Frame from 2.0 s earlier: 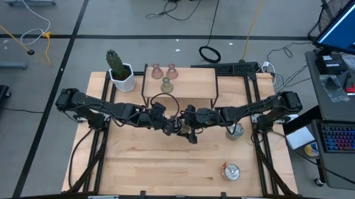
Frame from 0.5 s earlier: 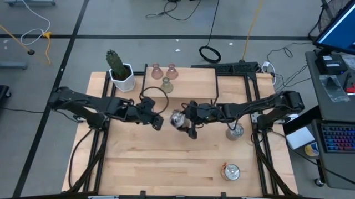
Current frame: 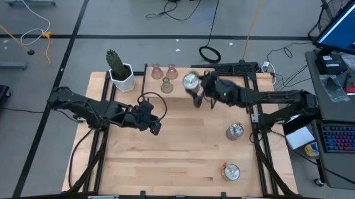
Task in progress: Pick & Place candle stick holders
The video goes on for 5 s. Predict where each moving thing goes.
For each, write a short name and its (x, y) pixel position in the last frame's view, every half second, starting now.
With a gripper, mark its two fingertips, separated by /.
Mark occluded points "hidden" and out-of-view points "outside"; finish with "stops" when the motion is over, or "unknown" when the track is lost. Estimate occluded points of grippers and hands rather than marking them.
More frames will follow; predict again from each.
glass candle holder with silver top: (191, 83) (197, 70) (192, 70) (199, 69) (203, 70) (206, 72) stops
robot's right gripper: (186, 88)/(193, 77) (192, 71)/(201, 65) (187, 71)/(196, 65) (194, 68)/(204, 63) (197, 70)/(208, 64) (200, 71)/(210, 66) (200, 73)/(212, 68) (200, 74)/(211, 69) (200, 74)/(211, 68) (201, 73)/(212, 66) (206, 69)/(217, 62)

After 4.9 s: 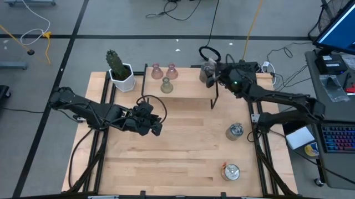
robot's left gripper: (159, 116)/(162, 118) (160, 116)/(163, 118) (160, 116)/(163, 118) (160, 116)/(163, 118) (160, 116)/(163, 118) (163, 120)/(165, 123) (165, 123)/(167, 126) stops
robot's right gripper: (204, 68)/(216, 62) (217, 87)/(225, 76) (226, 117)/(231, 110) (236, 131)/(240, 126) (233, 128)/(236, 121) (241, 122)/(247, 110) (242, 125)/(253, 117) (244, 128)/(255, 122) (239, 127)/(250, 122) (238, 126)/(251, 123) (235, 124)/(249, 125)

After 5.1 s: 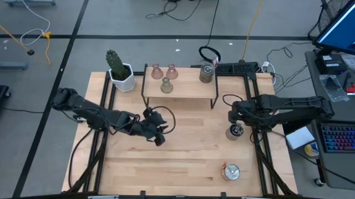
robot's right gripper: (232, 123)/(246, 125) (226, 126)/(238, 129) (227, 131)/(239, 136) (237, 140)/(252, 145) (234, 139)/(248, 141) (228, 142)/(242, 148) (241, 137)/(256, 144) (241, 132)/(255, 140) stops

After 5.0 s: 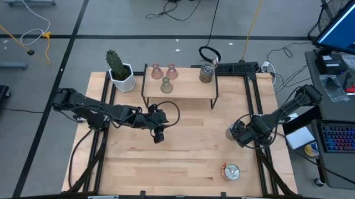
glass candle holder with silver top: (235, 132) (235, 132) (235, 132) (235, 132) (235, 132) (235, 132) (229, 134) (227, 135) (227, 134) (227, 133) (226, 131)
robot's right gripper: (242, 131)/(256, 139) (242, 131)/(256, 138) (241, 132)/(254, 139) (240, 132)/(254, 139) (242, 134)/(252, 139) (241, 131)/(248, 135) (238, 133)/(243, 136) (237, 134)/(240, 135) (239, 134)/(239, 134) (238, 131)/(238, 131) (235, 130)/(235, 130)

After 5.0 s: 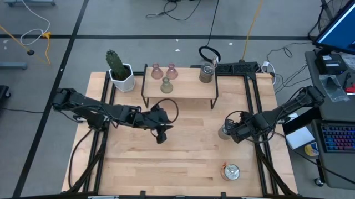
glass candle holder with silver top: (226, 131) (226, 131) (224, 130) (219, 132) (214, 130) (214, 130) (213, 130) (207, 132) (200, 133) (193, 134) (190, 133)
robot's left gripper: (173, 123)/(174, 127) (176, 122)/(177, 126) (180, 122)/(180, 126) (189, 126)/(190, 131) (191, 123)/(193, 134) (191, 123)/(194, 134) (190, 121)/(195, 134) (190, 119)/(194, 133) (191, 122)/(194, 136) (193, 128)/(194, 142) (192, 128)/(193, 142)
robot's right gripper: (235, 130)/(235, 130) (234, 130)/(234, 130) (233, 129)/(233, 129) (228, 131)/(228, 131) (223, 129)/(223, 129) (222, 129)/(222, 129) (222, 129)/(222, 129) (219, 130)/(219, 130) (209, 130)/(209, 130) (199, 133)/(199, 133) (195, 132)/(195, 132)

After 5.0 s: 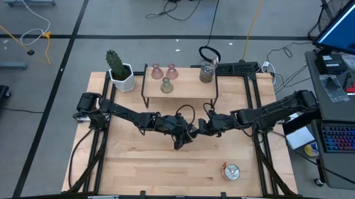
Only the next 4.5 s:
glass candle holder with silver top: (190, 133) (190, 133) (190, 133) (186, 131) (185, 110) (188, 92) (192, 84) (192, 82) stops
robot's left gripper: (192, 128)/(193, 142) (191, 128)/(193, 141) (191, 129)/(193, 141) (187, 127)/(190, 140) (188, 110)/(194, 122) (186, 83)/(196, 90) (190, 78)/(204, 83) (187, 75)/(200, 78) (188, 78)/(201, 81) (187, 75)/(200, 78)
robot's right gripper: (195, 132)/(195, 132) (195, 132)/(195, 132) (195, 132)/(195, 132) (194, 128)/(195, 129) (201, 123)/(202, 123) (213, 122)/(214, 122) stops

